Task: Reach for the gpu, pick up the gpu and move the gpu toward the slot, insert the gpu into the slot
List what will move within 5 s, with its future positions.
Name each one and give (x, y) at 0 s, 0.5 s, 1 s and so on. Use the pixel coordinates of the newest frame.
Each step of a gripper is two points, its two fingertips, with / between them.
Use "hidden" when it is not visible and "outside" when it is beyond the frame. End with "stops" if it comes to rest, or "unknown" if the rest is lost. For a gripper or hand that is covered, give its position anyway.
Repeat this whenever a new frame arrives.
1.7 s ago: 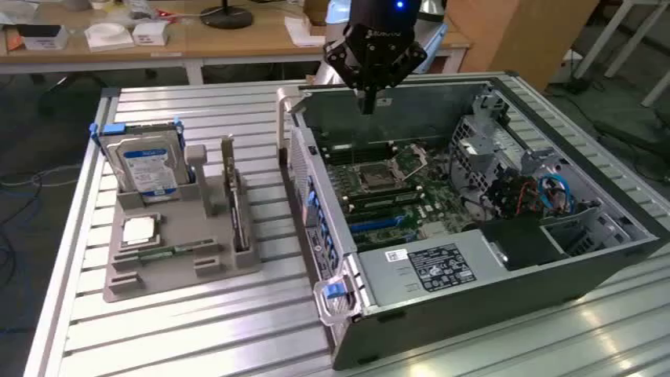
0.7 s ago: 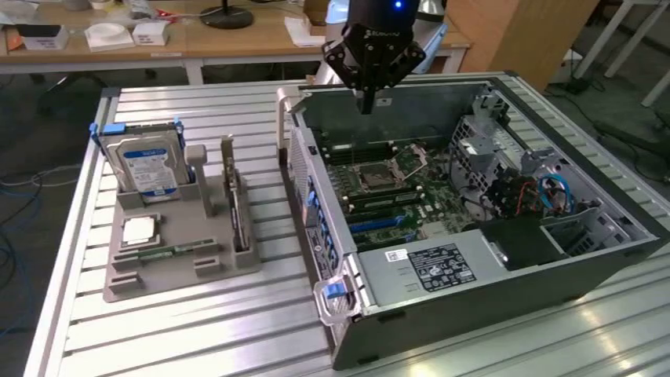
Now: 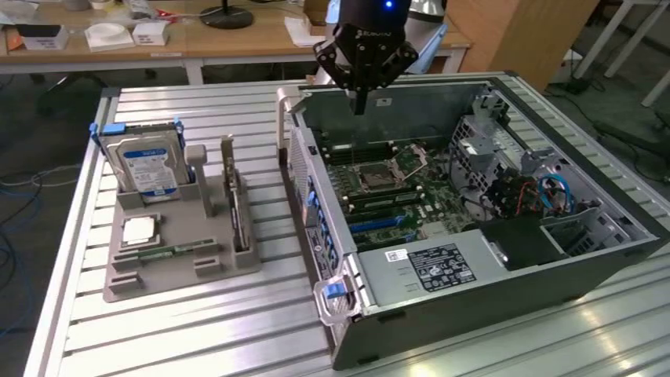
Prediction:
gripper: (356, 113)/(356, 113) (349, 113)/(349, 113) (341, 114)/(341, 114) (333, 115)/(333, 115) (325, 116)/(325, 116) (317, 116)/(317, 116) (308, 117)/(308, 117) (301, 118)/(301, 118) (293, 118)/(293, 118) (286, 119)/(286, 119) (279, 120)/(279, 120)

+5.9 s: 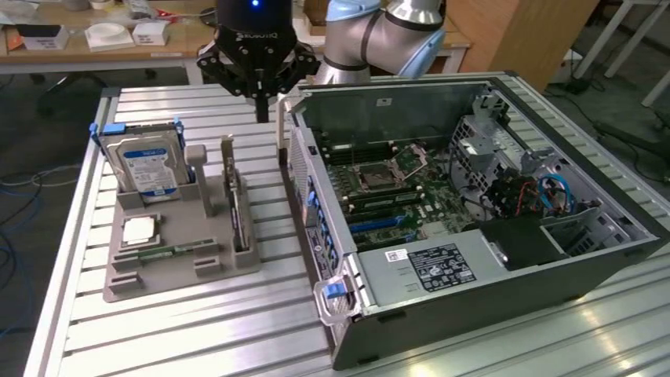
gripper: (262, 122)/(261, 122) (252, 122)/(252, 122) (243, 122)/(242, 122) (234, 123)/(234, 123) (226, 124)/(226, 124) (221, 125)/(221, 125) (221, 125)/(221, 125) (221, 125)/(221, 125) (224, 125)/(218, 125) (232, 124)/(210, 125) (236, 124)/(204, 126)

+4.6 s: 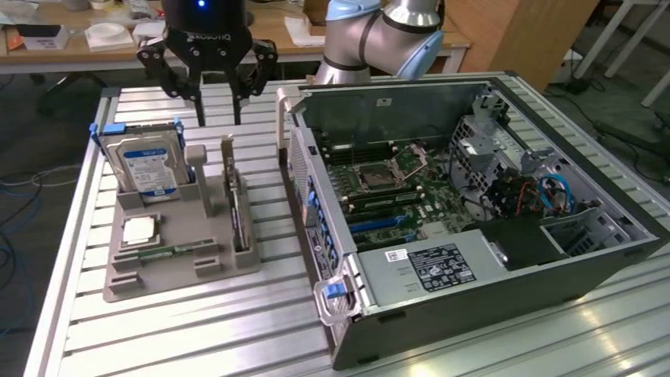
gripper: (234, 124)/(207, 125) (236, 124)/(204, 126) (236, 127)/(205, 130) (236, 132)/(205, 135) (237, 137)/(206, 141) (237, 143)/(207, 147) (238, 150)/(208, 154) (239, 159)/(210, 163) (241, 166)/(211, 171) (242, 171)/(213, 175) (243, 175)/(214, 179)

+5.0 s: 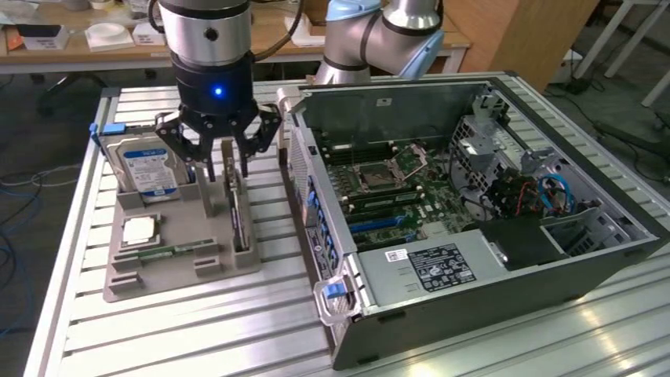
gripper: (243, 175)/(214, 179) (243, 180)/(215, 184) (244, 184)/(216, 188) (245, 189)/(217, 193) (246, 193)/(218, 198) (247, 198)/(220, 202) (247, 202)/(220, 206) (248, 206)/(221, 210) (248, 209)/(222, 214) stops

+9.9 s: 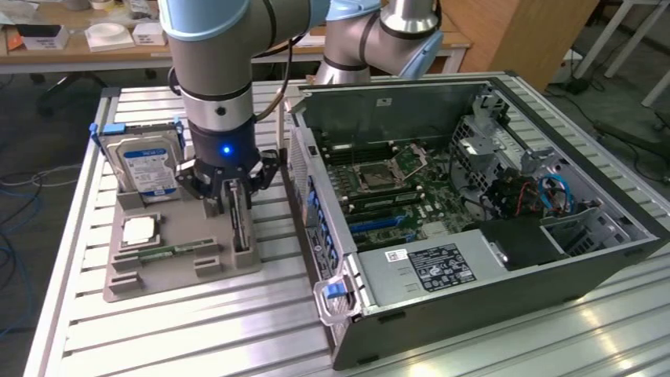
gripper: (247, 207)/(222, 211) (247, 207)/(222, 211) (243, 208)/(227, 211) (240, 209)/(229, 210) (240, 209)/(229, 210) (240, 209)/(229, 210) (240, 207)/(229, 209) (240, 204)/(229, 206) (239, 201)/(228, 203) stops

